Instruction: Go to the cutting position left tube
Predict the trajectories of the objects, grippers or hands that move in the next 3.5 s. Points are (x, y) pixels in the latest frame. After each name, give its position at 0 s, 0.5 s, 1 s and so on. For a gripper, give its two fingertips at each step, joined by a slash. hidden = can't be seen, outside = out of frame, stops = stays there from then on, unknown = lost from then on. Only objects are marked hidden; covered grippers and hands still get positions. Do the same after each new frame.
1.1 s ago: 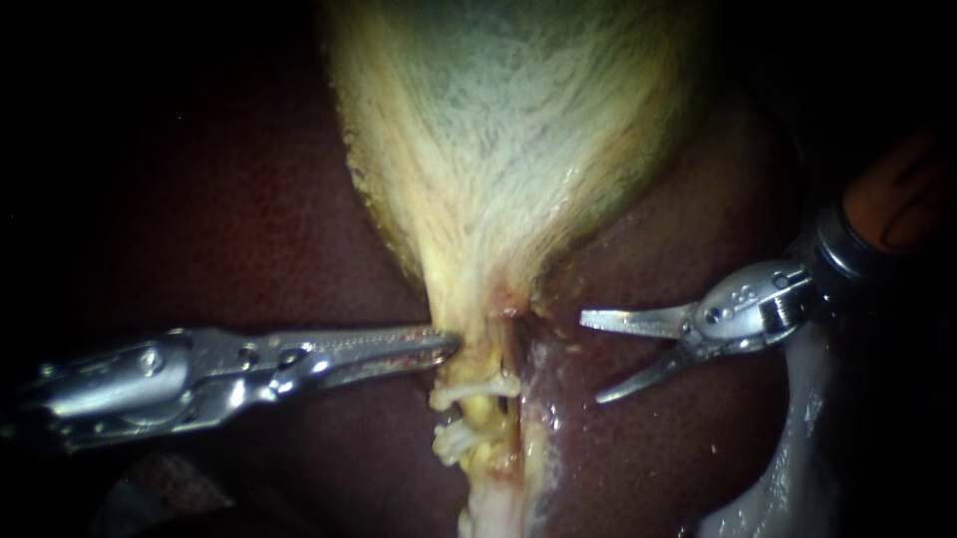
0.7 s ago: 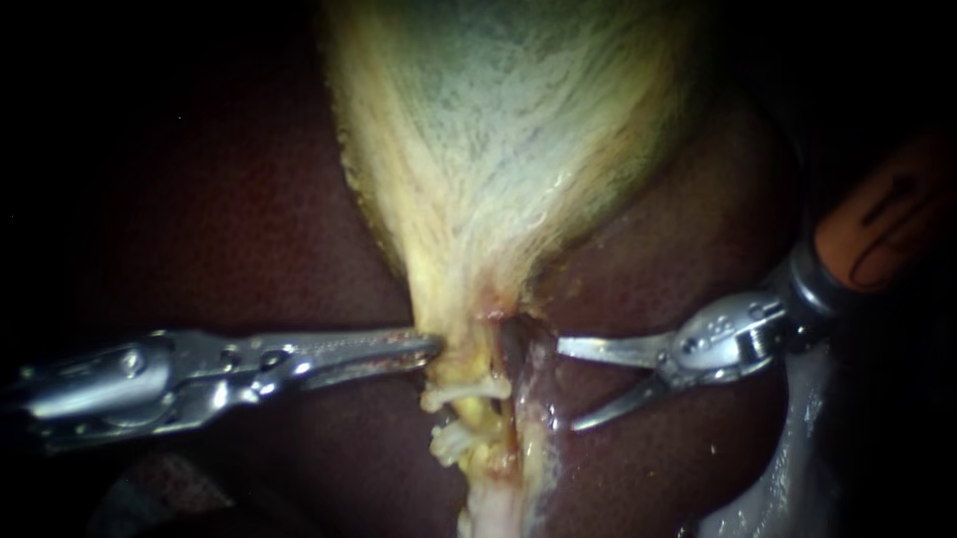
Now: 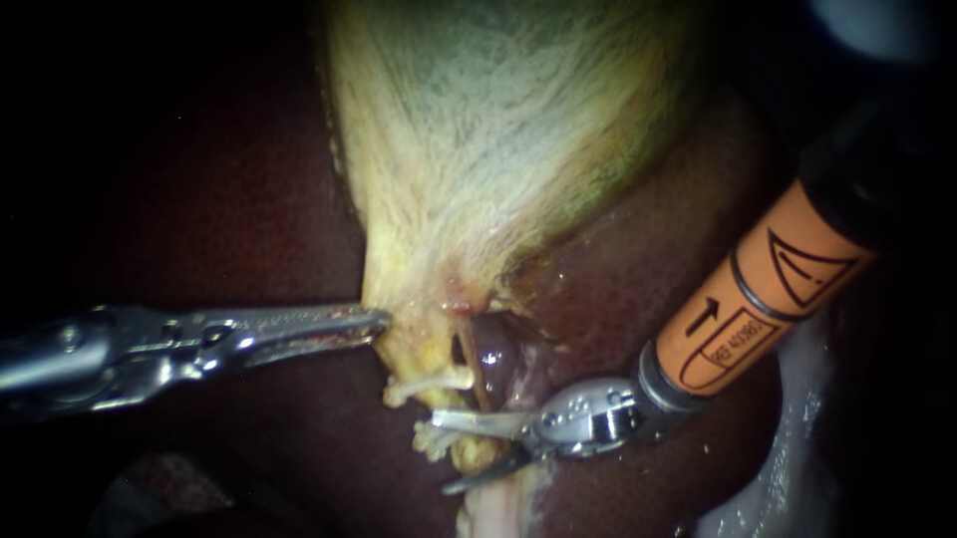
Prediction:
right gripper: (432, 418)/(444, 490) (450, 402)/(458, 474) (447, 383)/(454, 458) (447, 398)/(414, 460) (437, 401)/(399, 467) (429, 404)/(388, 473) (427, 408)/(390, 472) (419, 414)/(383, 457)

